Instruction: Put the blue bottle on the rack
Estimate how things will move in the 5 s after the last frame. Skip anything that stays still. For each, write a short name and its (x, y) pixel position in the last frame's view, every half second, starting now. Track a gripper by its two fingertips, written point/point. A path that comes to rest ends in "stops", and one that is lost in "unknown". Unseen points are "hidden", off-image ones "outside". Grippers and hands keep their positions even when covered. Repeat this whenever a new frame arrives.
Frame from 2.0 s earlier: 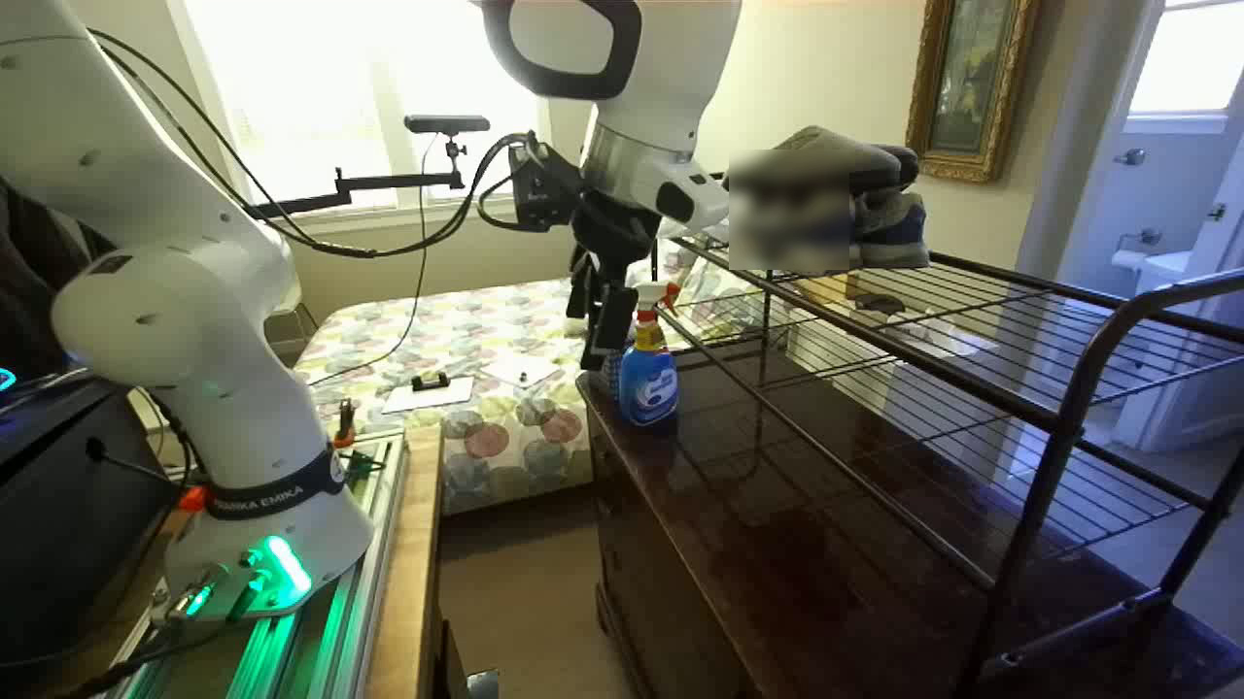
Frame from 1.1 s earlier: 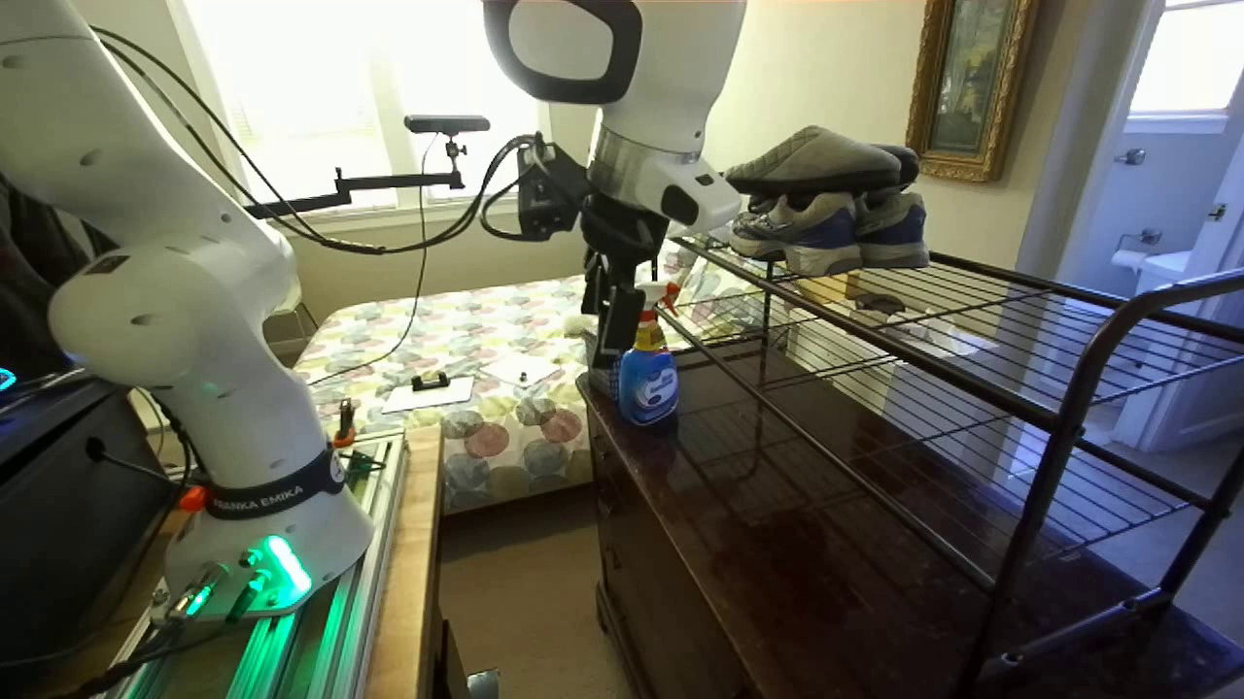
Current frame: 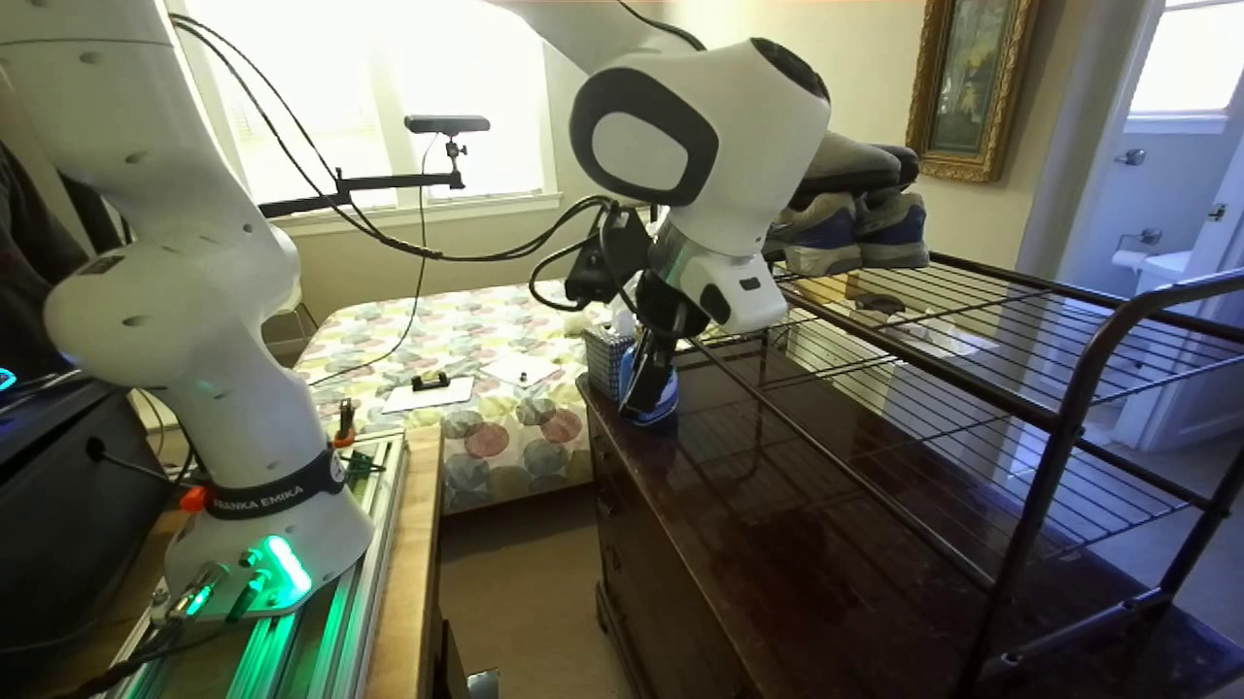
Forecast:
gripper: (627, 417)/(639, 365) (619, 445)/(637, 392) (608, 462)/(630, 410) (599, 481)/(626, 431) (592, 489)/(620, 440) (593, 491)/(622, 443) (598, 509)/(634, 468) (582, 510)/(625, 485) (575, 477)/(618, 458) (604, 450)/(656, 431) (619, 453)/(674, 428)

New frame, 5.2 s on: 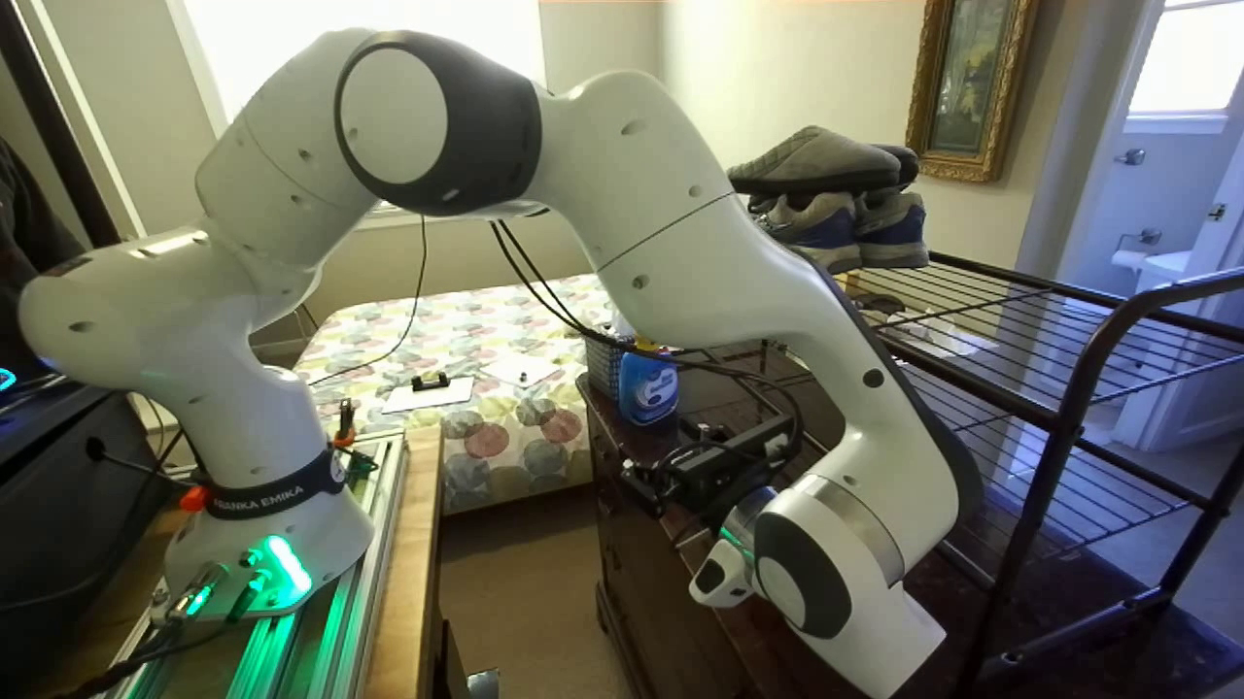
gripper: (619, 454)/(674, 429) (617, 453)/(672, 429) (601, 453)/(657, 431) (587, 449)/(642, 428) (595, 445)/(650, 426) (593, 439)/(646, 422) (585, 419)/(637, 405) (590, 414)/(642, 400) (601, 398)/(653, 387) (591, 388)/(641, 375) (594, 377)/(641, 363)

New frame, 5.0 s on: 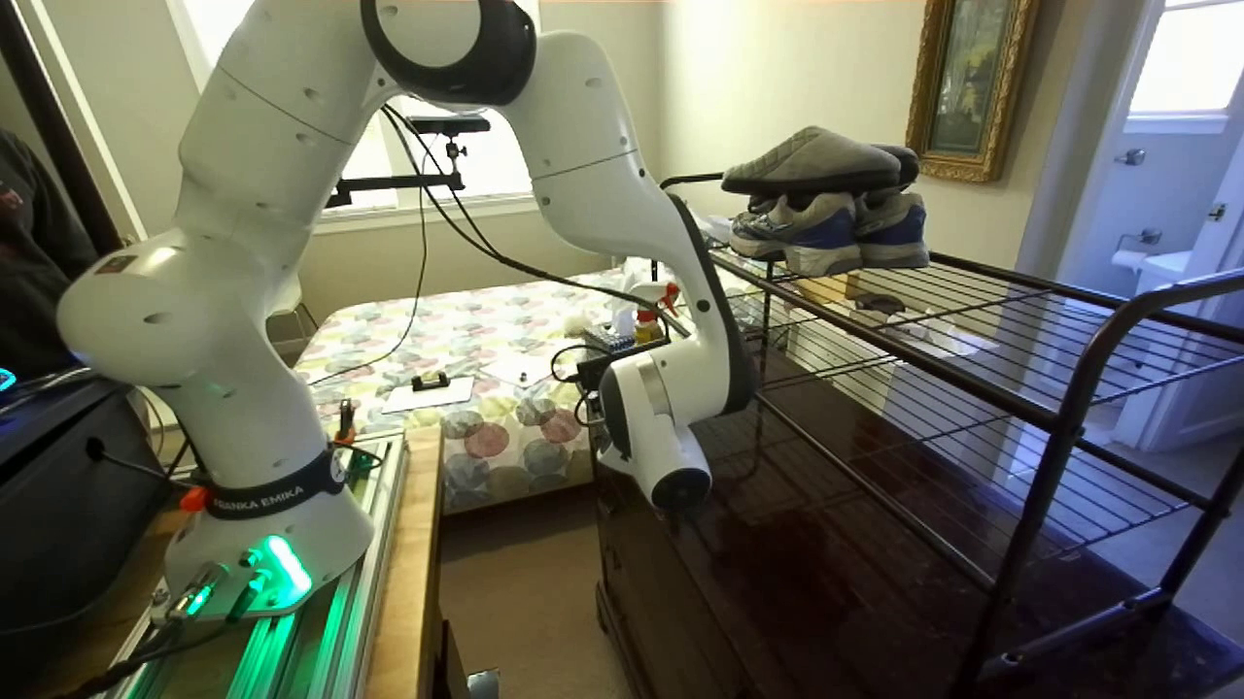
blue spray bottle: (647, 367) (647, 367) (647, 367) (647, 367) (647, 367) (647, 367) (647, 367) (646, 367) (643, 368) (635, 367) (624, 358)
gripper: (594, 377)/(641, 363) (603, 371)/(651, 359) (619, 361)/(668, 354) (613, 354)/(661, 349) (607, 341)/(654, 335) (623, 327)/(668, 319) (623, 335)/(661, 328) (633, 329)/(651, 326) (632, 330)/(649, 327) (626, 337)/(643, 333) (609, 322)/(627, 319)

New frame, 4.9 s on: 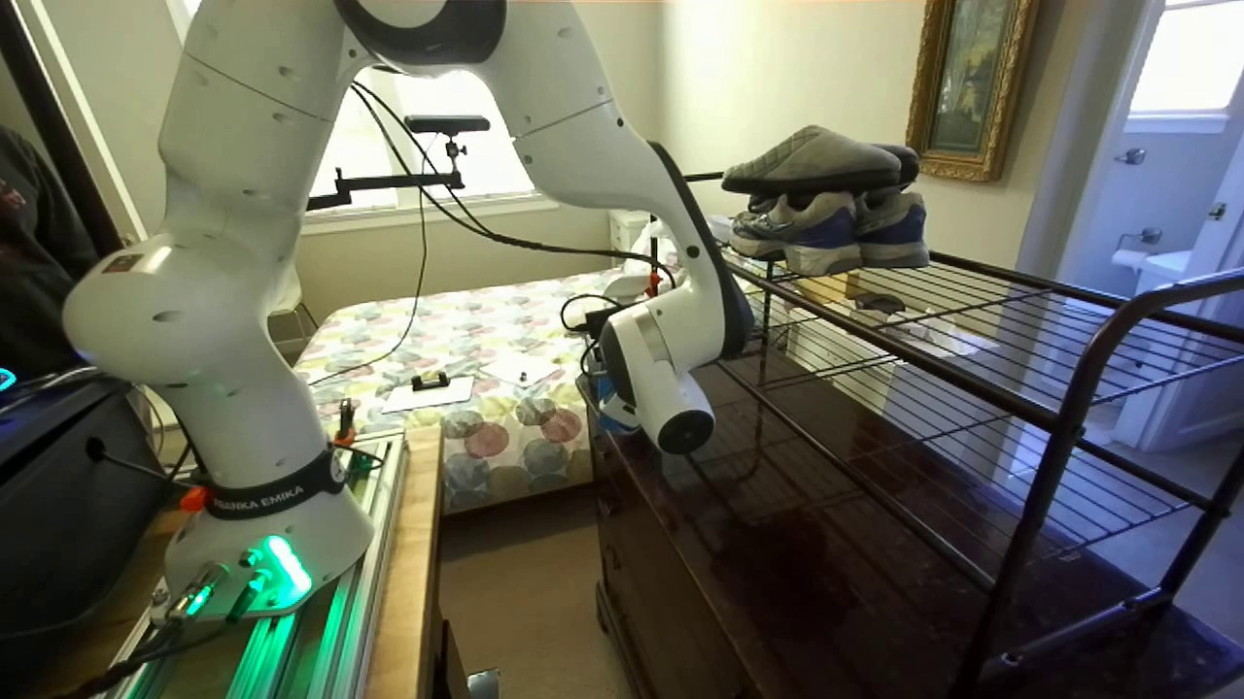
blue spray bottle: (624, 365) (625, 342) (631, 340) (646, 336) (661, 290) (660, 266) (676, 273) (713, 234) (741, 200) (757, 200) (817, 185)
gripper: (610, 329)/(628, 325) (615, 301)/(633, 299) (618, 311)/(635, 309) (634, 304)/(652, 301) (653, 258)/(672, 254) (649, 235)/(668, 231) (667, 254)/(687, 250) (694, 208)/(716, 201) (731, 162)/(756, 156) (752, 157)/(777, 150) (801, 126)/(829, 117)

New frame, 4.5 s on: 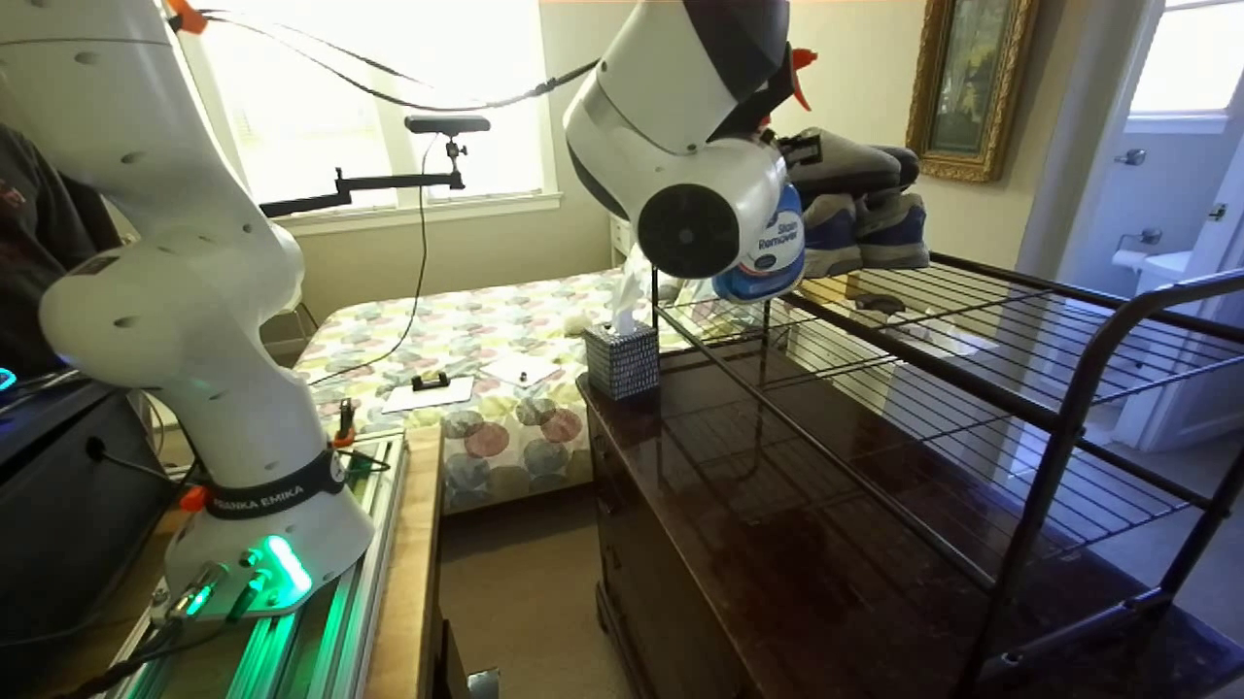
blue spray bottle: (758, 200) (821, 183) (884, 167) (949, 149) (1001, 155) (998, 200) (1004, 209) (1018, 216) (1034, 218) (1041, 219) (1051, 222)
gripper: (752, 158)/(777, 152) (808, 121)/(836, 111) (902, 77)/(935, 63) (957, 93)/(993, 81) (1021, 66)/(1063, 53) (1012, 149)/(1049, 140) (1021, 147)/(1065, 138) (1011, 109)/(1111, 79) (1014, 120)/(1123, 83) (1030, 138)/(1143, 99) (1032, 172)/(1148, 140)

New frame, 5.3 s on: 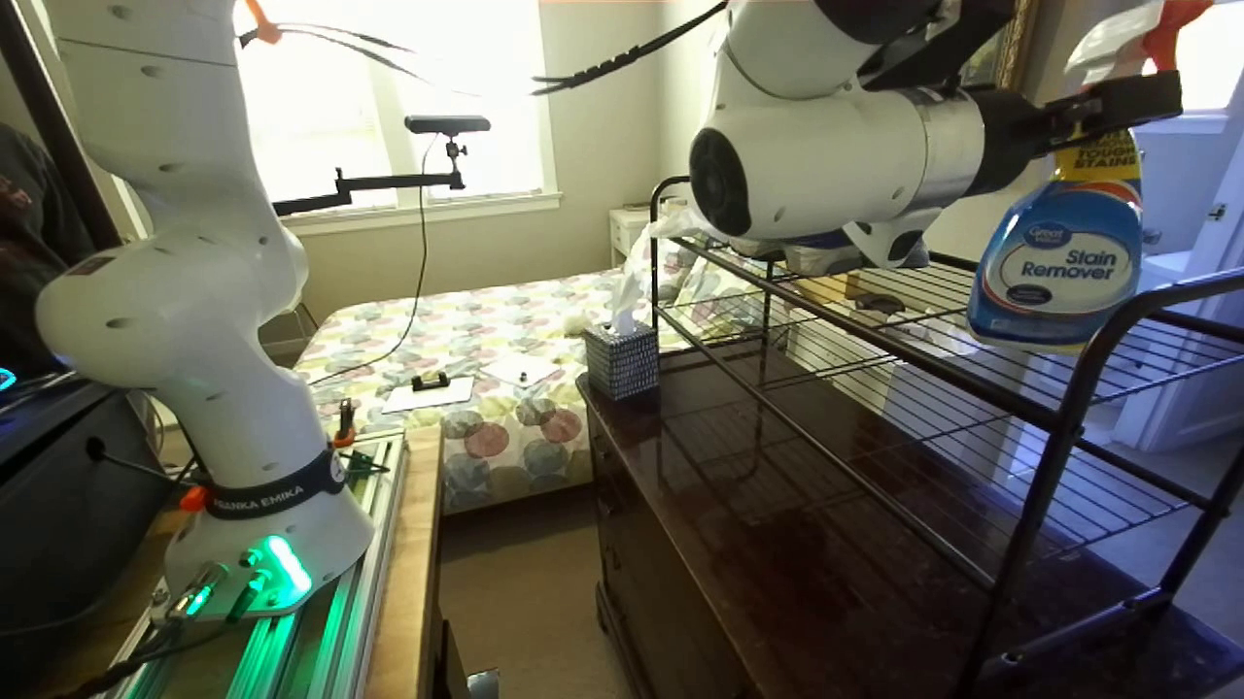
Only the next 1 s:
blue spray bottle: (1069, 225) (1089, 234) (1118, 282)
gripper: (1041, 148)/(1164, 108) (980, 127)/(1089, 85) (962, 77)/(1070, 23)

